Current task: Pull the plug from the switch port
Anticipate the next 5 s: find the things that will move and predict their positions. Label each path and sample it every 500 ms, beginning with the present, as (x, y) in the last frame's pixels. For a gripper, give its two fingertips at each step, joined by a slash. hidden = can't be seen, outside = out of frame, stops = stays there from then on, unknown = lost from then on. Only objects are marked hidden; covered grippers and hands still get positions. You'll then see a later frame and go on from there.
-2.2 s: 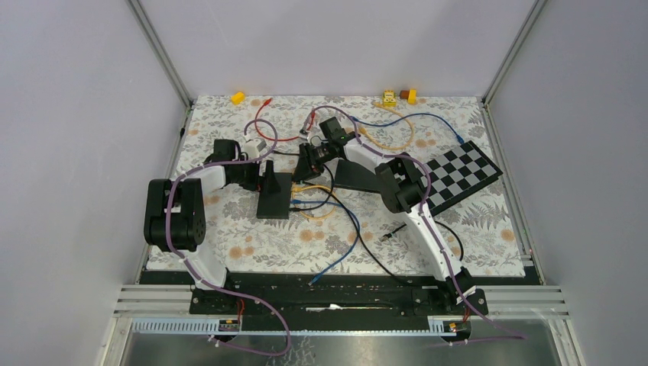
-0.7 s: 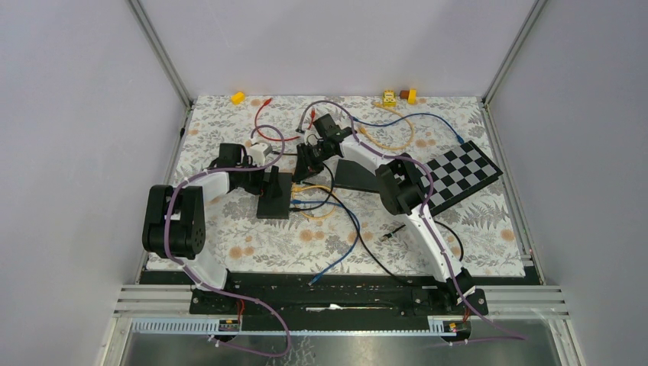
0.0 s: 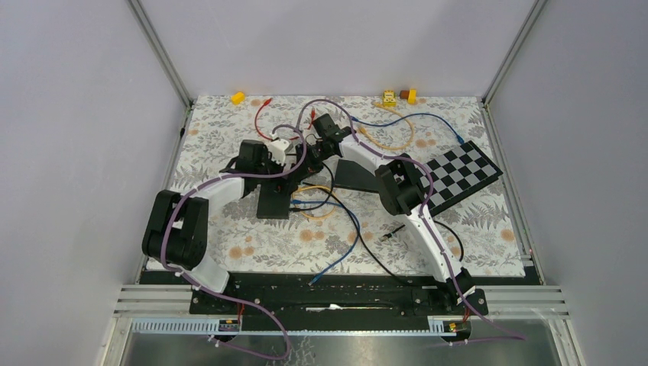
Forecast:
long black cable: (385, 237) (385, 237) (385, 237) (388, 235) (390, 235) (390, 235) (390, 235) (390, 233) (394, 224) (411, 193) (384, 126)
robot's left gripper: (277, 176)/(297, 187) (269, 171)/(292, 181) (271, 171)/(293, 181) (272, 171)/(293, 182) (270, 171)/(291, 180) (268, 172)/(289, 182) (262, 172)/(284, 182) (256, 172)/(279, 182) (251, 172)/(274, 182) (247, 164)/(271, 174) (237, 164)/(262, 170)
robot's right gripper: (294, 182)/(296, 182) (294, 182)/(296, 182) (294, 181)/(297, 181) (298, 182)/(300, 182) (305, 175)/(309, 175) (330, 189)/(341, 181) (367, 238)/(378, 223) (367, 249)/(374, 231) (379, 232)/(379, 232) (379, 185)/(379, 185) (364, 90)/(364, 90)

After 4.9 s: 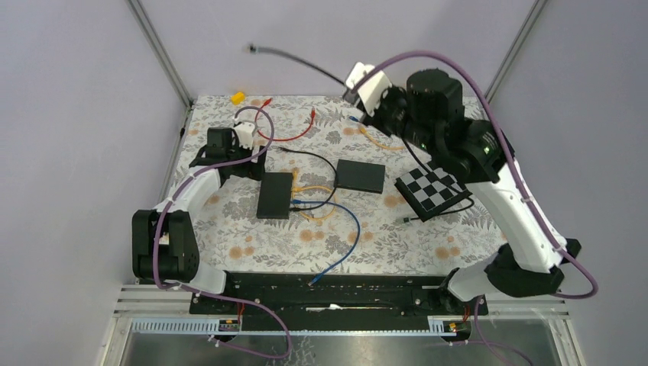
long black cable: (385, 131) (378, 90) (372, 66) (367, 121) (367, 131) stops
robot's left gripper: (239, 164)/(264, 171) (227, 161)/(253, 166) (231, 164)/(256, 168) (229, 177)/(254, 182) (226, 178)/(251, 183) (225, 184)/(250, 188) (239, 190)/(260, 193) (247, 190)/(265, 190) (255, 189)/(270, 189) (262, 189)/(275, 191) (264, 190)/(276, 192)
robot's right gripper: (367, 102)/(367, 102) (354, 22)/(354, 22) (332, 26)/(332, 26) (322, 108)/(322, 108) (327, 135)/(329, 113) (323, 138)/(338, 113) (309, 192)/(321, 180) (298, 192)/(307, 185) (298, 183)/(306, 176) (298, 192)/(302, 189) (295, 192)/(298, 192)

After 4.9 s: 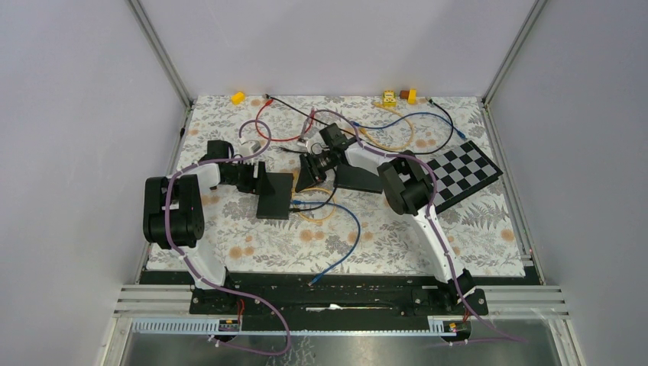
robot's left gripper: (264, 190)/(276, 192) (266, 190)/(278, 193) (267, 190)/(278, 193) (267, 190)/(279, 193) (266, 190)/(280, 194) (266, 179)/(285, 190) (275, 180)/(294, 195) stops

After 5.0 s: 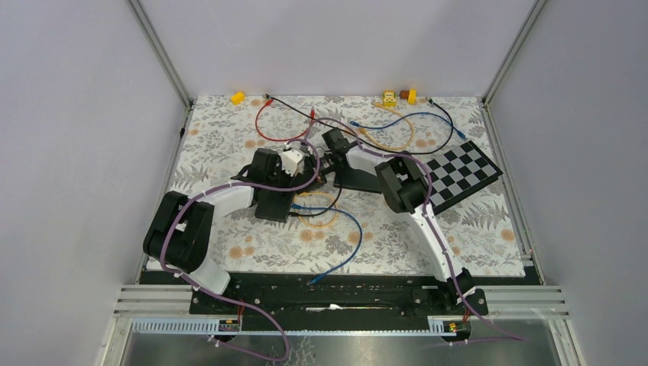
yellow cable: (317, 208) (319, 208) (323, 192) (329, 153) (332, 145) (318, 137) (300, 125) (283, 117) (272, 126) (264, 132) (263, 132)
robot's left gripper: (279, 181)/(294, 192) (278, 181)/(294, 192) (274, 179)/(293, 192) (275, 172)/(295, 185) (311, 160)/(324, 180) (342, 161)/(349, 179) (327, 165)/(327, 165) (283, 136)/(283, 136) (273, 123)/(273, 123) (267, 131)/(282, 150) (257, 127)/(280, 141)
robot's right gripper: (299, 194)/(299, 194) (302, 194)/(302, 194) (315, 174)/(315, 174) (309, 123)/(309, 123) (318, 117)/(318, 117) (319, 119)/(319, 119) (328, 115)/(330, 117) (337, 117)/(344, 123) (353, 131)/(361, 137) (361, 152)/(373, 153) (369, 162)/(383, 158)

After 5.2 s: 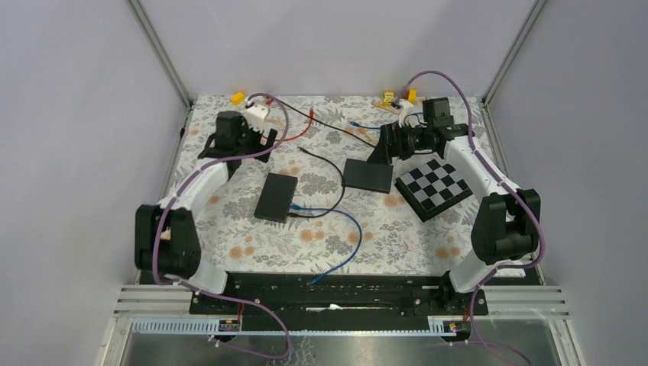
robot's left gripper: (245, 136)/(271, 148) (241, 158)/(264, 167) (251, 181)/(270, 186) (253, 186)/(272, 189) (254, 195)/(271, 203) (254, 200)/(267, 218) (259, 203)/(269, 223) (266, 204)/(277, 221) stops
robot's right gripper: (367, 161)/(382, 155) (334, 182)/(347, 168) (317, 190)/(329, 179) (304, 190)/(313, 184) (300, 204)/(309, 197) (299, 208)/(307, 204) (295, 206)/(302, 205) (294, 205)/(298, 206) (297, 205)/(300, 205) stops

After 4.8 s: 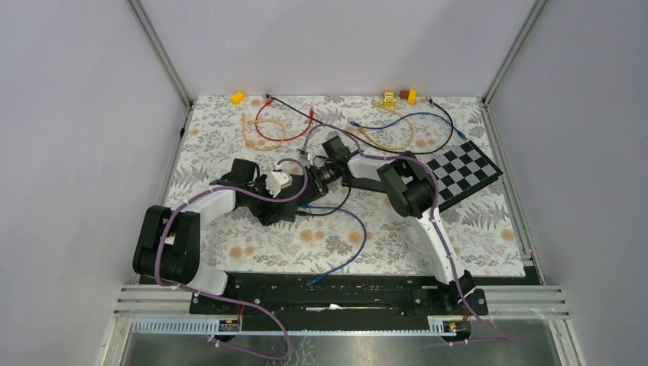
robot's left gripper: (268, 205)/(279, 220) (269, 205)/(280, 220) (268, 202)/(283, 221) (287, 189)/(302, 209) stops

